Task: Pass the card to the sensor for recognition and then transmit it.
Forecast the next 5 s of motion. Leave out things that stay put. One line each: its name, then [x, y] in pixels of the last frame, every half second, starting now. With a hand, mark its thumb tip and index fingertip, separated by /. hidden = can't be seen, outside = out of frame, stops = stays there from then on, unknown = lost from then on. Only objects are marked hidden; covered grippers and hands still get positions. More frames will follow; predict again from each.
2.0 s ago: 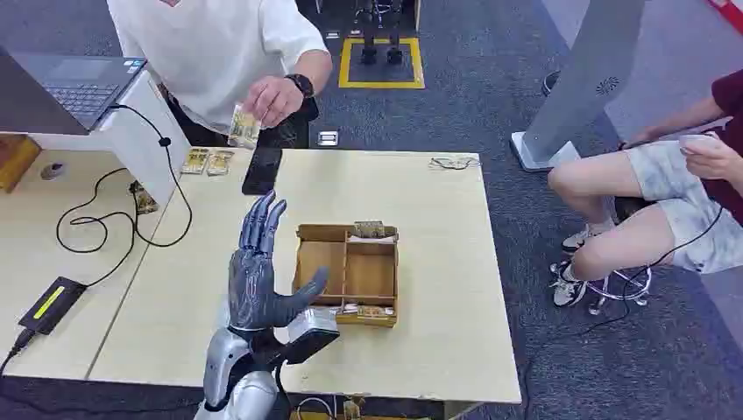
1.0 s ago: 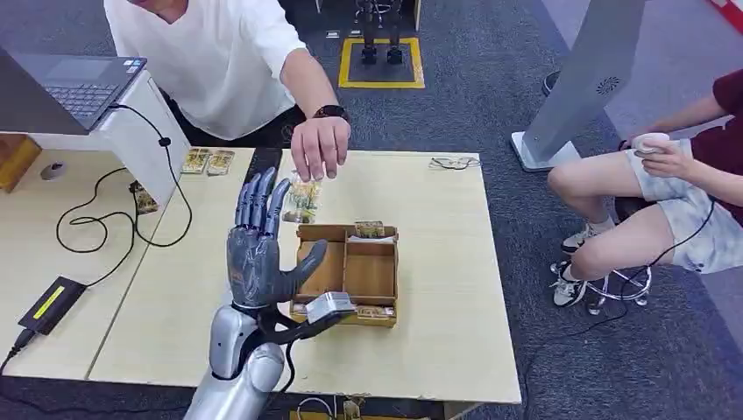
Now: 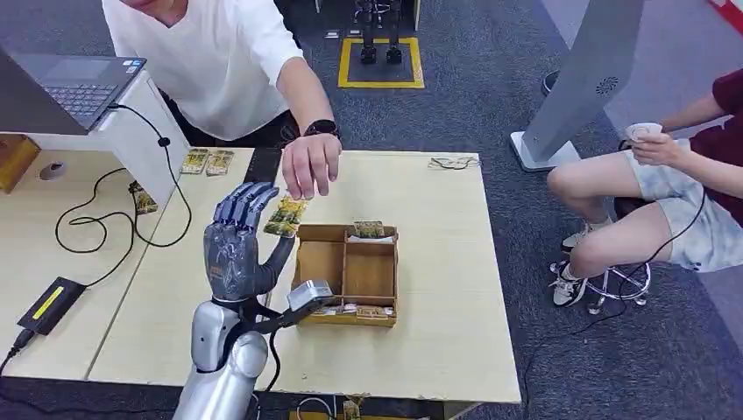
yellow printed card: [286, 216] [285, 211] [269, 212] [245, 222] [226, 240] hidden hidden hidden hidden [271, 281] [269, 279]
white handheld controller: [644, 137] [646, 143] [645, 174] [648, 210] [645, 229] [639, 233] [634, 231] [632, 230] [630, 230] [629, 230] [633, 204]
robot hand: [289, 233]/[276, 190] [279, 221]/[279, 203] [268, 217]/[272, 209] [243, 227]/[246, 219] [224, 243]/[225, 236] [226, 265]/[225, 257] [247, 277]/[243, 269] [261, 281]/[258, 273] [266, 283]/[265, 274] [272, 285]/[273, 275] [272, 283]/[274, 273]
human hand on the left: [290, 186]/[295, 198] [294, 194]/[300, 203] [304, 200]/[309, 208] [302, 203]/[307, 210] [302, 205]/[306, 213] [302, 205]/[306, 213] [302, 206]/[306, 213] [302, 206]/[306, 213] [302, 205]/[306, 212] [302, 205]/[306, 211] [283, 207]/[295, 226]
human hand on the right: [644, 133]/[628, 143] [645, 140]/[630, 149] [645, 172]/[632, 182] [650, 203]/[640, 217] [646, 221]/[640, 237] [640, 223]/[634, 239] [636, 221]/[629, 238] [634, 221]/[627, 238] [632, 221]/[625, 237] [630, 221]/[623, 237] [634, 197]/[624, 211]

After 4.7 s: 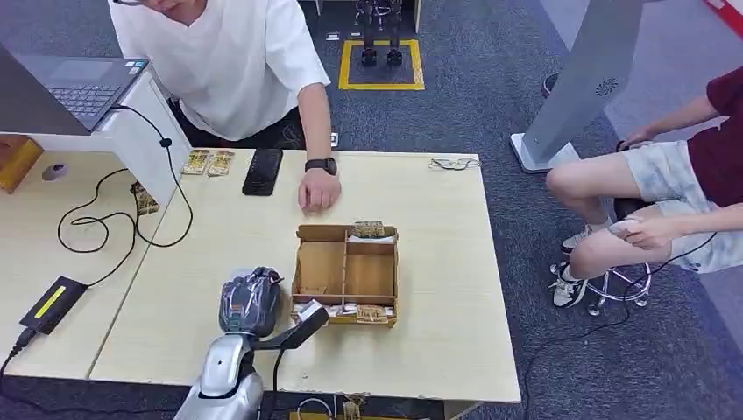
yellow printed card: [271, 281] [268, 277] [267, 267] [281, 223] [301, 187] [306, 171] [255, 156] [222, 157] stops
white handheld controller: [628, 230] [636, 187] [644, 137] [650, 104] [648, 103] [646, 110] [674, 115] [716, 130] [732, 144] [729, 150] [720, 153]
robot hand: [274, 285]/[276, 275] [271, 281]/[273, 272] [269, 271]/[271, 261] [282, 227]/[282, 217] [303, 191]/[304, 181] [324, 196]/[311, 154] [333, 210]/[305, 143] [327, 231]/[289, 163] [323, 258]/[280, 193] [329, 289]/[294, 226] [340, 312]/[325, 253]
human hand on the left: [302, 204]/[306, 211] [271, 209]/[287, 236] [259, 221]/[284, 254] [267, 214]/[285, 231] [293, 189]/[303, 199] [303, 171]/[309, 181] [257, 148]/[260, 156] [227, 127]/[224, 132] [254, 156]/[253, 164] [270, 193]/[275, 202] [271, 203]/[277, 210]
human hand on the right: [629, 222]/[622, 237] [638, 181]/[626, 194] [644, 133]/[630, 146] [650, 101]/[634, 113] [649, 100]/[633, 110] [647, 106]/[632, 116] [675, 111]/[657, 123] [716, 125]/[698, 138] [731, 139]/[715, 152] [729, 144]/[712, 158] [720, 146]/[702, 159]

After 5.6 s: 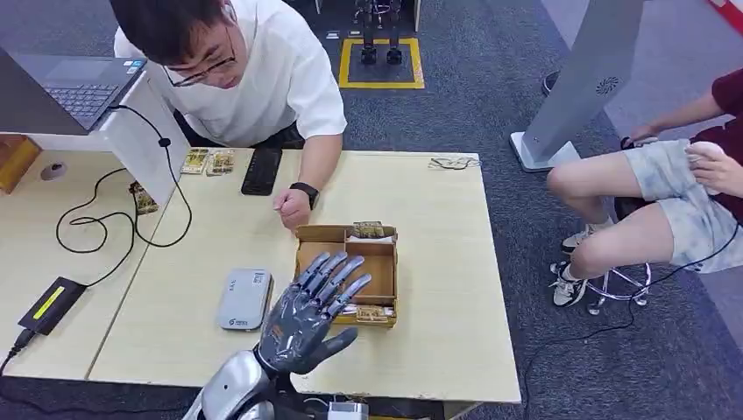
white handheld controller: [706, 157] [697, 159] [689, 165] [684, 175] [679, 186] [675, 189] [676, 184] stops
robot hand: [354, 332]/[369, 277] [351, 332]/[369, 277] [349, 329]/[368, 271] [345, 328]/[365, 270] [338, 325]/[356, 268] [326, 322]/[340, 262] [329, 325]/[345, 266] [336, 318]/[346, 294] [338, 318]/[346, 307] [340, 327]/[352, 299] [341, 335]/[355, 284]
human hand on the right: [706, 149]/[688, 159] [699, 154]/[681, 163] [691, 158]/[674, 168] [686, 168]/[669, 178] [680, 179]/[665, 189] [676, 182]/[662, 192] [678, 178]/[663, 187] [676, 178]/[666, 191] [673, 178]/[663, 192] [673, 177]/[661, 189] [675, 176]/[661, 186]

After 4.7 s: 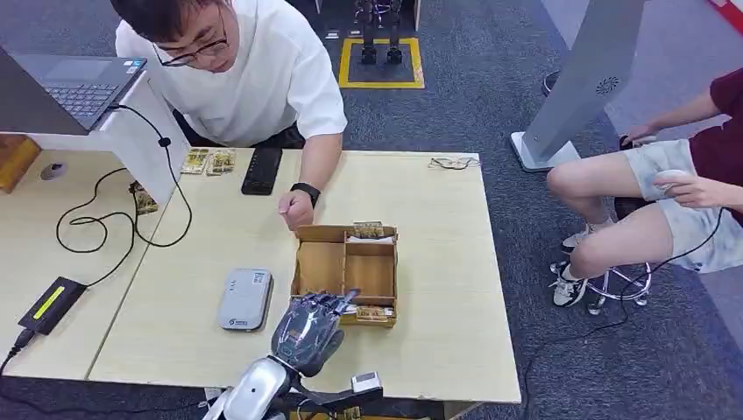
white handheld controller: [673, 183] [674, 182] [666, 173] [661, 165] [656, 158] [650, 151] [646, 144] [637, 139] [629, 138] [624, 142] [618, 147]
robot hand: [341, 332]/[356, 291] [340, 336]/[354, 278] [341, 333]/[354, 275] [346, 327]/[359, 271] [352, 322]/[365, 268] [361, 316]/[373, 266] [367, 319]/[380, 262] [376, 319]/[394, 258] [383, 316]/[403, 256] [383, 313]/[402, 254] [380, 311]/[399, 251]
human hand on the left: [280, 210]/[287, 216] [281, 211]/[288, 217] [294, 223]/[302, 227] [289, 231]/[299, 237] [286, 237]/[296, 244] [287, 235]/[296, 242] [288, 234]/[296, 241] [288, 234]/[296, 242] [288, 234]/[296, 242] [289, 234]/[296, 237] [290, 234]/[296, 229]
human hand on the right: [674, 176]/[661, 188] [676, 175]/[661, 184] [668, 166]/[652, 174] [662, 158]/[647, 167] [657, 151]/[643, 160] [651, 143]/[640, 155] [646, 137]/[633, 147] [637, 133]/[622, 141] [629, 131]/[615, 141] [624, 135]/[610, 145] [619, 140]/[605, 152]

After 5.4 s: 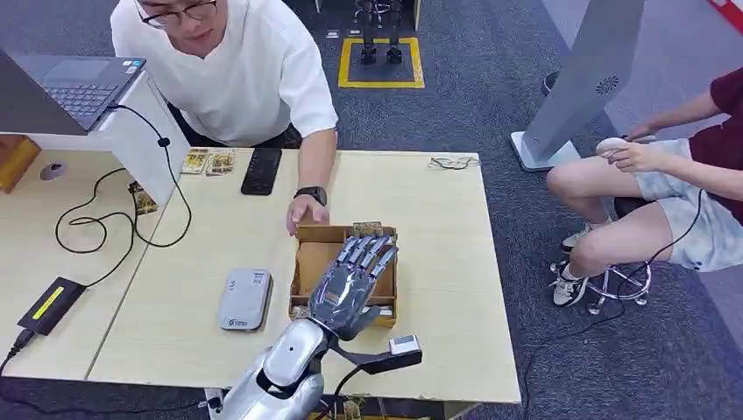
divided cardboard box: [345, 275] [346, 274] [343, 265] [340, 254] [349, 249] [360, 249] [361, 251] [361, 251] [362, 254] [366, 264] [366, 262]
white handheld controller: [614, 152] [610, 158] [610, 160] [612, 161] [612, 161] [612, 162] [613, 164] stops
robot hand: [378, 310]/[396, 249] [364, 300]/[376, 240] [346, 290]/[354, 226] [338, 284]/[348, 223] [336, 284]/[348, 226] [334, 285]/[345, 227] [334, 283]/[344, 233] [340, 276]/[346, 262] [353, 291]/[362, 280] [354, 293]/[363, 282] [347, 300]/[359, 271]
human hand on the left: [291, 233]/[296, 222] [293, 240]/[299, 223] [292, 233]/[295, 216] [290, 221]/[291, 205] [297, 215]/[301, 202] [302, 210]/[312, 203] [289, 199]/[304, 204] [284, 200]/[299, 207] [290, 201]/[304, 208] [316, 210]/[328, 215] [316, 207]/[328, 215]
human hand on the right: [615, 145]/[601, 157] [612, 151]/[599, 162] [613, 153]/[599, 165] [615, 154]/[601, 165] [615, 154]/[601, 166] [615, 155]/[601, 166] [615, 157]/[603, 169] stops

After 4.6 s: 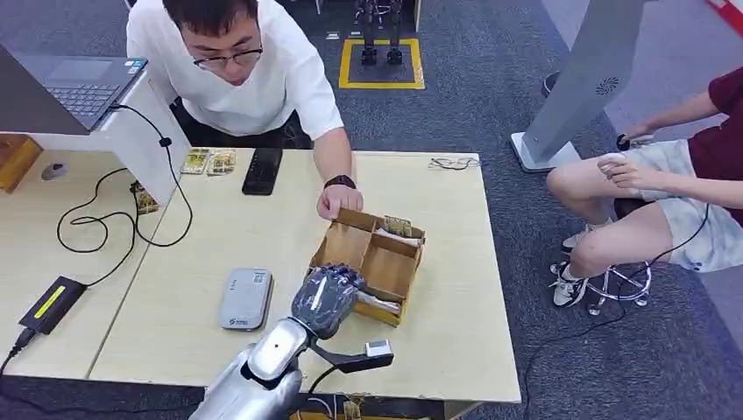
robot hand: [354, 294]/[363, 282] [345, 301]/[358, 269] [337, 309]/[352, 255] [339, 305]/[356, 252] [340, 301]/[356, 245] [346, 302]/[360, 262] [351, 304]/[363, 280] [355, 306]/[366, 291] [351, 308]/[366, 279] [348, 311]/[366, 266] [346, 312]/[366, 259]
human hand on the left: [322, 212]/[333, 217] [315, 206]/[327, 215] [309, 200]/[320, 212] [309, 201]/[319, 213] [317, 209]/[333, 216] [320, 210]/[337, 216] [323, 211]/[341, 217] [325, 212]/[344, 217] stops

